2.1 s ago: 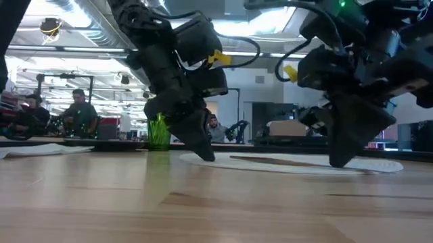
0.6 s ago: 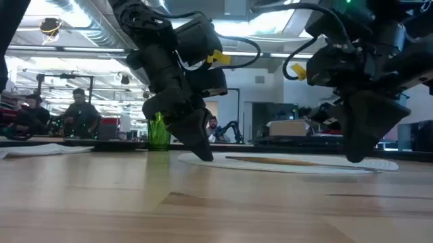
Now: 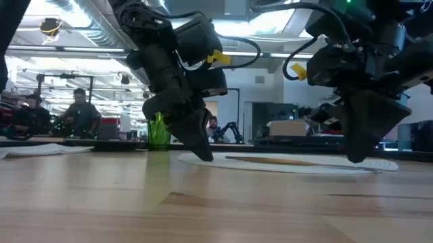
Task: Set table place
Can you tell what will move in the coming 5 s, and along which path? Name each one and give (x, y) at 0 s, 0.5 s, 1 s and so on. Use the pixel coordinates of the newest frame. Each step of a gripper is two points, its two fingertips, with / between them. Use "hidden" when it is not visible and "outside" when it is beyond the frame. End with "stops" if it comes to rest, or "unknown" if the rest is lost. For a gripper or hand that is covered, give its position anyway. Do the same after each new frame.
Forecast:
round white woven placemat: (285, 163) (285, 163) (285, 163) (283, 162) (277, 162) (271, 161) (270, 162) (270, 162) (269, 162) (269, 162) (265, 161)
gold table knife: (298, 163) (298, 163) (296, 163) (290, 162) (286, 161) (279, 161) (278, 161) (276, 161) (275, 161) stops
left gripper: (208, 161)/(212, 159) (208, 161)/(212, 159) (208, 161)/(212, 159) (208, 161)/(212, 159) (208, 161)/(211, 159) (206, 161)/(209, 159) (204, 161)/(207, 159) (202, 161)/(204, 159) stops
right gripper: (356, 163)/(352, 159) (358, 171)/(353, 166) (354, 169)/(350, 165) (348, 167)/(346, 164) (345, 166)/(342, 163) (340, 165)/(338, 163) (342, 160)/(340, 157) (344, 154)/(342, 152) (347, 153)/(344, 150) (350, 167)/(347, 163) (347, 166)/(344, 163)

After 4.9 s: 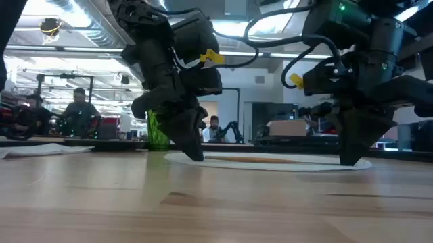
round white woven placemat: (266, 161) (261, 161) (252, 160) (252, 162) (252, 162) (253, 162) (255, 162) (255, 159) (251, 142) (266, 129) (284, 162)
gold table knife: (273, 161) (272, 160) (272, 160) (283, 161) (286, 161) (289, 162) (301, 163) (315, 164) (317, 162) hidden (350, 161)
left gripper: (200, 161)/(202, 159) (200, 161)/(202, 159) (200, 163)/(203, 161) (208, 143)/(211, 141) (188, 148)/(191, 146) (173, 156)/(176, 154) (168, 157)/(172, 156) (168, 157)/(172, 156) (187, 150)/(191, 149) (213, 130)/(216, 128) (212, 138)/(214, 136)
right gripper: (348, 166)/(344, 163) (346, 165)/(344, 163) (347, 165)/(344, 162) (351, 165)/(349, 162) (337, 145)/(335, 142) (336, 151)/(333, 148) (350, 164)/(346, 161) (357, 164)/(353, 162) (345, 164)/(342, 161) (343, 163)/(340, 160) (340, 153)/(338, 150)

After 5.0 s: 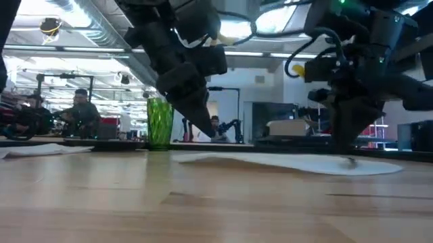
round white woven placemat: (284, 162) (285, 162) (281, 162) (274, 163) (267, 163) (279, 164) (282, 164) (279, 164) (276, 165) stops
gold table knife: (350, 161) (353, 162) (350, 162) (345, 162) (341, 163) (360, 164) (364, 164) (360, 164) stops
left gripper: (212, 138)/(214, 136) (189, 155)/(193, 154) (182, 159)/(186, 158) (184, 158)/(188, 157) (187, 157)/(190, 156) (189, 160)/(193, 158) (189, 160)/(194, 159) (198, 141)/(202, 139) (214, 120)/(218, 117) (225, 139)/(228, 137) (224, 154)/(227, 151)
right gripper: (340, 153)/(338, 150) (349, 153)/(346, 150) (351, 152)/(349, 149) (350, 150)/(348, 147) (349, 148)/(346, 146) (354, 156)/(351, 153) (352, 160)/(349, 158) (347, 160)/(344, 158) (346, 161)/(343, 158) (344, 161)/(341, 158) (343, 161)/(340, 158)

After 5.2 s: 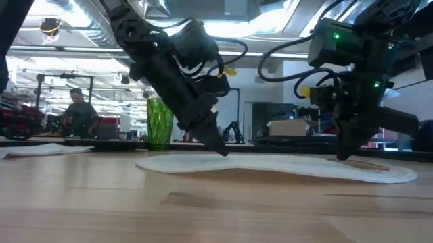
round white woven placemat: (275, 165) (275, 165) (275, 165) (275, 165) (276, 165) (271, 166) (266, 166) (263, 166) stops
right gripper: (342, 161)/(340, 158) (336, 160)/(333, 157) (336, 159)/(333, 157) (338, 160)/(335, 157) (340, 160)/(337, 158) (334, 160)/(331, 158) (330, 160)/(327, 158) (332, 160)/(329, 158) (329, 160)/(325, 158) (327, 161)/(323, 158) (345, 162)/(341, 159)

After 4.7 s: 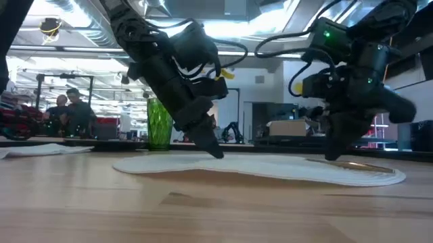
gold table knife: (350, 165) (354, 165) (354, 165) (358, 166) (359, 166) (359, 166) (359, 166) (359, 166) (359, 166) (358, 166) (352, 166)
left gripper: (219, 159)/(223, 157) (234, 146)/(237, 143) (228, 158)/(231, 155) (229, 161)/(233, 159) stops
right gripper: (332, 161)/(327, 159) (354, 163)/(350, 160) (356, 163)/(352, 160) (358, 163)/(354, 161) (357, 163)/(353, 161) (357, 163)/(353, 161) (357, 163)/(353, 161) (355, 162)/(350, 159) (353, 160)/(348, 158) (357, 165)/(351, 161) (349, 164)/(344, 161)

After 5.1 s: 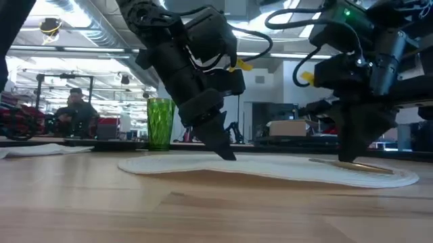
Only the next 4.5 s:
left gripper: (231, 161)/(235, 159) (230, 155)/(234, 153) (228, 150)/(232, 148) (227, 139)/(230, 137) (222, 141)/(225, 138) (221, 141)/(224, 138) (221, 141)/(224, 138) (221, 137)/(224, 134) (216, 122)/(220, 119) (211, 107)/(215, 104)
right gripper: (347, 164)/(342, 161) outside outside outside outside outside outside (425, 150)/(420, 147) (397, 142)/(394, 141) (370, 134)/(368, 134)

